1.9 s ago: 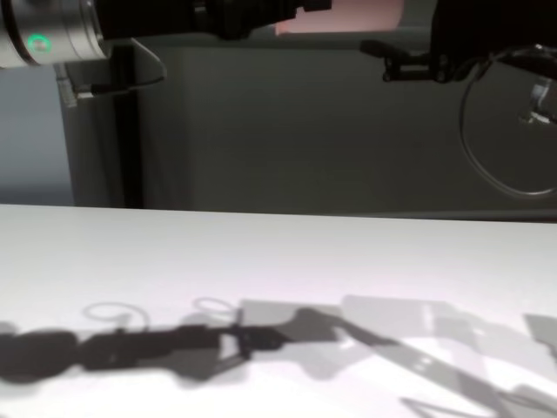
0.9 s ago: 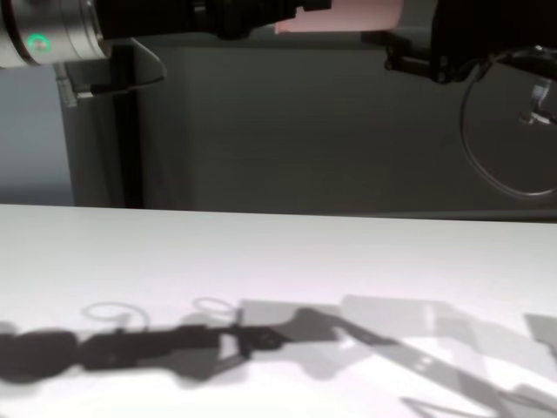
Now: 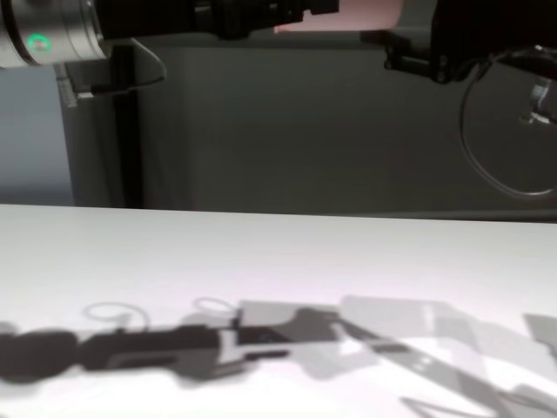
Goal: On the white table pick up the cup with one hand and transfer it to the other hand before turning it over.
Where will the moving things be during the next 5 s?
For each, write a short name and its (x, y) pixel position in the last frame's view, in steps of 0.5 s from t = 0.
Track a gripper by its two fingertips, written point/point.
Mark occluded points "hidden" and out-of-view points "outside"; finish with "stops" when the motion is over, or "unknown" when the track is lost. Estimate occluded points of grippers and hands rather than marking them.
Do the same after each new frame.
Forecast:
robot's left gripper: outside outside outside outside outside/(329, 3) outside/(293, 10) outside/(248, 22) (167, 42)/(203, 66) (131, 102)/(174, 127) (112, 151)/(158, 174) (111, 171)/(157, 195)

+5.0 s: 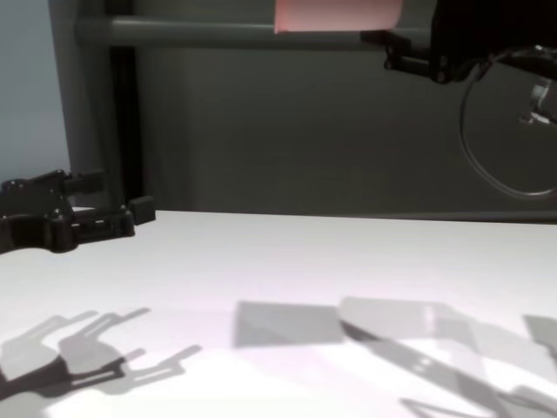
pink plastic cup: (338, 0) (338, 0) (338, 0) (350, 1) (380, 4) (411, 36) (434, 89) (427, 121) (419, 157) (412, 192) (409, 239)
robot's left gripper: (111, 171)/(157, 195) (118, 184)/(164, 210) (124, 190)/(169, 217) stops
robot's right gripper: outside/(363, 36) outside/(363, 36) outside/(363, 36) outside/(372, 38) outside/(408, 45) (460, 0)/(456, 73) (468, 42)/(483, 105) (449, 71)/(480, 122) (430, 103)/(470, 145) (416, 141)/(462, 174) (408, 182)/(458, 205)

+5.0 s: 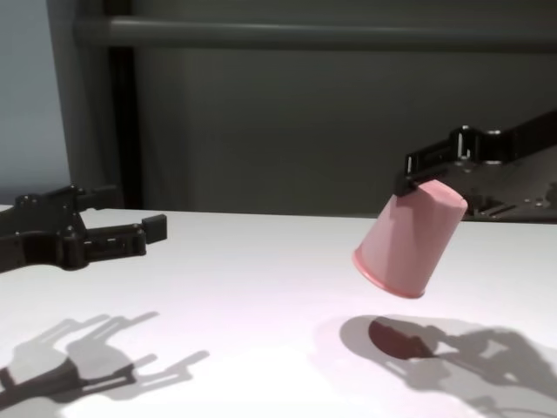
pink plastic cup: (409, 239) (406, 254) (389, 272) (368, 287) (352, 299) (351, 302) (349, 306) (349, 310) (353, 313) stops
robot's right gripper: (408, 182)/(458, 205) (403, 205)/(454, 221) (382, 220)/(433, 234) (361, 235)/(413, 246) (344, 248)/(396, 256) (335, 258)/(387, 264) (336, 261)/(388, 267) (333, 259)/(393, 266) (328, 257)/(398, 266) (324, 235)/(394, 249) (334, 168)/(400, 199)

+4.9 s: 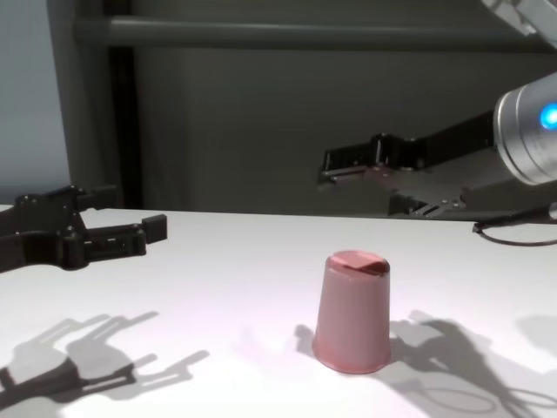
robot's right gripper: (329, 183)/(396, 210) (366, 125)/(426, 167) (413, 109)/(474, 151) (437, 110)/(501, 147) (438, 111)/(501, 148) (436, 112)/(500, 149) (436, 112)/(499, 150) (435, 112)/(499, 149) (436, 113)/(499, 150) (457, 124)/(515, 171) (505, 140)/(555, 197)

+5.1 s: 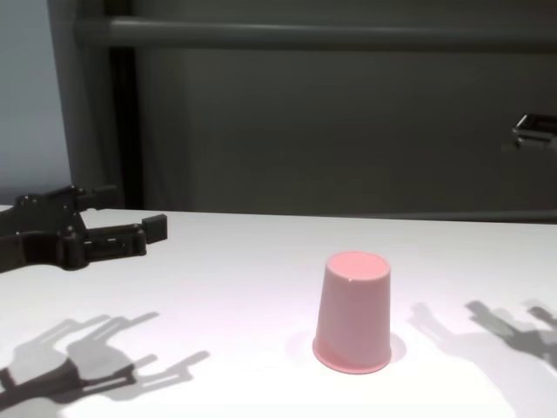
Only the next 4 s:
robot's right gripper: (513, 142)/outside (534, 155)/outside (526, 184)/outside (506, 203)/outside (491, 209)/(552, 251) (487, 216)/(551, 253) (491, 221)/outside stops

